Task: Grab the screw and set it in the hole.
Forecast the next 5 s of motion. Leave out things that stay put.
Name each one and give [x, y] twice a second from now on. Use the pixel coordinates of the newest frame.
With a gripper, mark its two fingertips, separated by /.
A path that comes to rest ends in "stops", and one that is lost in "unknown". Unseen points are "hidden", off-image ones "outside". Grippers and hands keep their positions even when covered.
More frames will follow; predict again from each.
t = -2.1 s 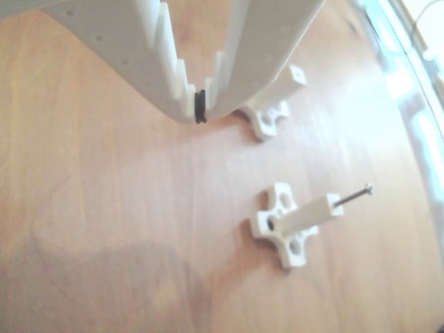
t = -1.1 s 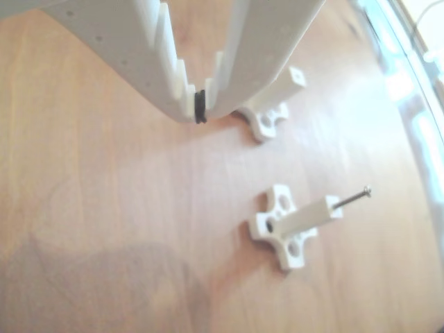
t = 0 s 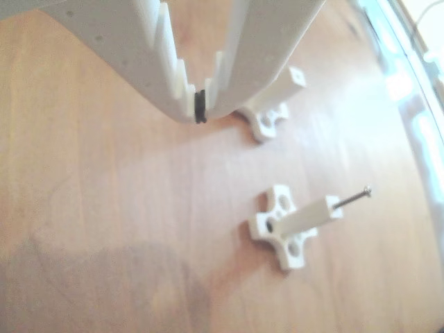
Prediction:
metal screw: [353, 198] [354, 203] [354, 203] [356, 203] [362, 202] [362, 203] [338, 208] [317, 211] [297, 209] [260, 213] [243, 198]
white gripper: [198, 119]/[204, 119] [198, 119]/[204, 119] [198, 119]/[204, 119] [198, 119]/[204, 119] [198, 120]/[204, 119] [198, 120]/[204, 120] [198, 123]/[204, 122] [198, 129]/[204, 128] [198, 135]/[205, 135] [198, 126]/[204, 125] [198, 123]/[204, 123]

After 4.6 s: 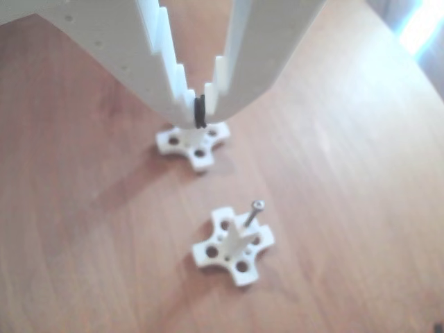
metal screw: [253, 214] [240, 194] [228, 174] [231, 169] [236, 166] [229, 153] [229, 143] [238, 141] [239, 135] [231, 134] [224, 134]
white gripper: [198, 124]/[204, 123] [198, 123]/[204, 122] [198, 122]/[205, 121] [199, 121]/[230, 123] [199, 122]/[238, 124] [199, 121]/[243, 123] [199, 121]/[252, 123] stops

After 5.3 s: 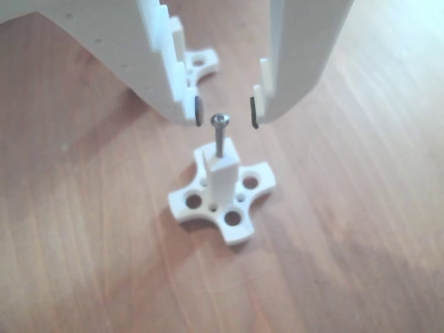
metal screw: [220, 134] [219, 128] [219, 123] [218, 118] [219, 117] [221, 118] [222, 118] [218, 120] [212, 121] [207, 122] [205, 122]
white gripper: [199, 122]/[255, 124] [199, 121]/[255, 123] [199, 121]/[255, 123] [199, 121]/[255, 123] [199, 121]/[252, 123] [199, 121]/[246, 123] [199, 121]/[240, 123] [199, 122]/[232, 123] [199, 122]/[223, 122] [198, 123]/[214, 122] [198, 123]/[212, 122]

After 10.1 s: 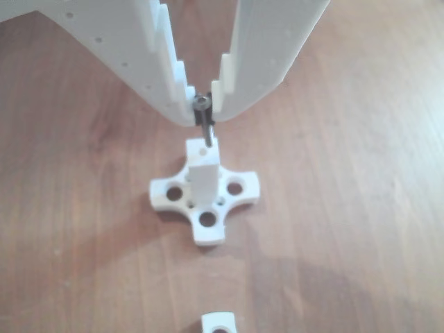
metal screw: [205, 121] [205, 120] [205, 120] [205, 119] [209, 119] [212, 118] [225, 115] [242, 113] [261, 116] [287, 129] [310, 130]
white gripper: [198, 121]/[212, 121] [198, 121]/[212, 120] [198, 121]/[212, 120] [198, 121]/[213, 120] [199, 121]/[219, 121] [199, 121]/[225, 121] [199, 120]/[262, 122] [199, 120]/[309, 120] [199, 121]/[359, 115] [198, 120]/[262, 118] [198, 120]/[204, 119]

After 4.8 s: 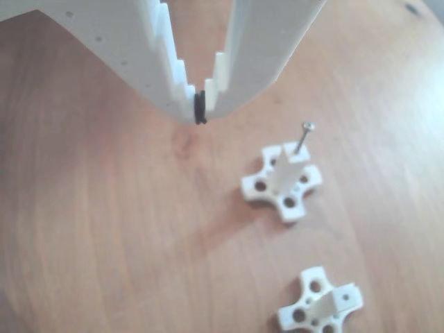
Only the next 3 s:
metal screw: [303, 137] [320, 120] [337, 104] [348, 98] [354, 101] [316, 117] [316, 117]

